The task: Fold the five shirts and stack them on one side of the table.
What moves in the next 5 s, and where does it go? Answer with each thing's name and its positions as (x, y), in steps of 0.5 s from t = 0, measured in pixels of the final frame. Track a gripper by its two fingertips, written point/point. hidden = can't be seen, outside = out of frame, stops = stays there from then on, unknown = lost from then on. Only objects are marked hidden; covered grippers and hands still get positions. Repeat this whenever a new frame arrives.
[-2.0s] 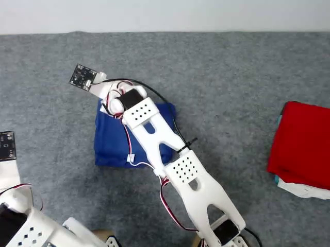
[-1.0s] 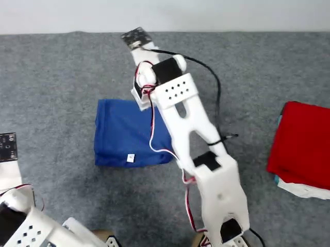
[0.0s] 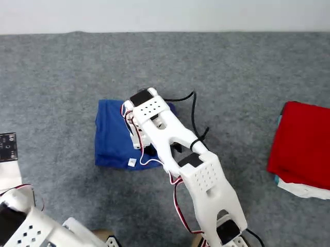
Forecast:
folded blue shirt: (135, 134) (149, 131) (162, 129) (177, 125) (192, 122) (204, 119) (204, 119) (204, 119) (205, 119) (215, 116) (248, 106)
right gripper: (161, 148)/(171, 142) (178, 137)/(187, 132) (195, 127)/(204, 123) (205, 116)/(215, 114) (215, 106)/(227, 105) (222, 99)/(236, 99) (219, 105)/(230, 106) (217, 111)/(225, 112) (216, 115)/(222, 117) (226, 109)/(232, 109) (253, 94)/(259, 94)

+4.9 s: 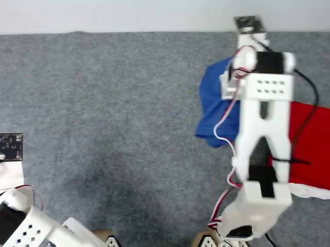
folded blue shirt: (241, 104) (274, 115) (306, 126) (308, 130) (310, 133) (312, 137) (312, 136) (312, 135) (304, 139) (306, 139) (307, 140)
right gripper: (245, 92)/(251, 92) (283, 103)/(289, 103) (321, 115)/(327, 115) outside outside outside outside (324, 133)/(329, 129) (296, 144)/(302, 140) (323, 146)/(329, 142) (322, 135)/(328, 131)

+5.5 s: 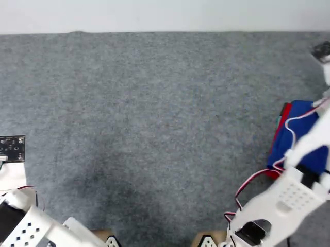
folded blue shirt: (308, 142) (307, 143) (313, 140) stops
left gripper: (15, 176)/(21, 176) (15, 176)/(21, 176) (15, 176)/(21, 176) (16, 176)/(21, 176) (16, 176)/(21, 176) (23, 167)/(28, 167) (43, 153)/(48, 153) (61, 152)/(66, 153) (78, 152)/(84, 153) (89, 153)/(94, 154) (88, 155)/(93, 156)
right gripper: (321, 125)/(327, 121) (315, 111)/(322, 108) outside outside outside outside (290, 126)/(298, 125) (273, 144)/(274, 141) (255, 162)/(251, 156) (243, 172)/(237, 166) (241, 172)/(239, 168)

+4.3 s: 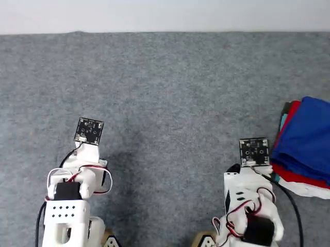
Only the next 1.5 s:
left gripper: (89, 152)/(94, 153) (88, 154)/(93, 155) (87, 157)/(93, 158) (87, 158)/(92, 160)
right gripper: (244, 172)/(237, 166) (242, 172)/(239, 168) (240, 172)/(240, 169) (238, 172)/(242, 171)

